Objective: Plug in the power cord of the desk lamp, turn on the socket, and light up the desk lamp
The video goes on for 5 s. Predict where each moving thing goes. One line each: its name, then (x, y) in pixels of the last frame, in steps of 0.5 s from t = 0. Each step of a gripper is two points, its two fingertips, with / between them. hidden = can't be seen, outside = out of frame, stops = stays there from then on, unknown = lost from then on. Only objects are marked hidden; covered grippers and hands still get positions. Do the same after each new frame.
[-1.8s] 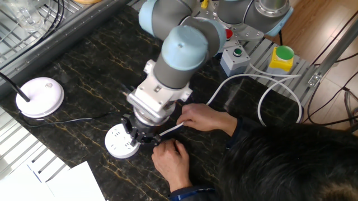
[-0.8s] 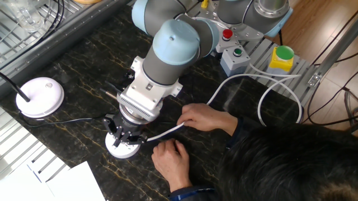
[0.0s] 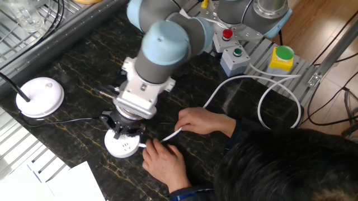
gripper: (118, 135)/(118, 135) (118, 124)/(118, 124) (115, 121)/(114, 121) (110, 124)/(110, 124) (118, 128)/(118, 128) (115, 135)/(115, 135) (121, 135)/(120, 135) (123, 135)/(123, 135) (122, 137)/(121, 136) stops

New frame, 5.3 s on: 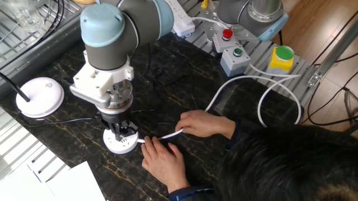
gripper: (120, 137)/(120, 137) (118, 136)/(118, 136) (120, 131)/(119, 131) (120, 127)/(119, 127) (117, 126)/(117, 126) (120, 129)/(120, 129) (112, 131)/(112, 131) (119, 134)/(119, 134) stops

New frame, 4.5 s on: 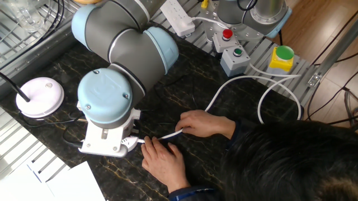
gripper: (118, 134)/(118, 134) (119, 132)/(118, 132) (121, 131)/(120, 130) (121, 131)/(120, 131) (122, 134)/(122, 134) (113, 131)/(112, 131) (86, 126)/(86, 126) (84, 129)/(84, 129) (101, 140)/(101, 140) (83, 134)/(82, 134) (43, 105)/(43, 105)

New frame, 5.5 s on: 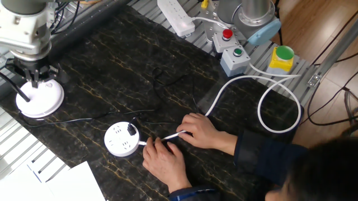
gripper: (38, 86)/(37, 85) (35, 83)/(35, 83) (39, 85)/(38, 85) (46, 81)/(46, 81) (50, 77)/(50, 77) (50, 80)/(50, 80) (47, 84)/(47, 84) (45, 86)/(45, 86) (45, 87)/(45, 87) (45, 88)/(45, 88) (41, 81)/(41, 81)

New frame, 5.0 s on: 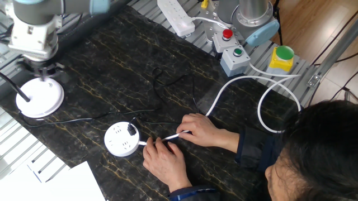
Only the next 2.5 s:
gripper: (45, 79)/(44, 79) (84, 85)/(84, 84) (95, 92)/(94, 92) (90, 99)/(90, 99) (83, 98)/(83, 98) (115, 72)/(114, 72)

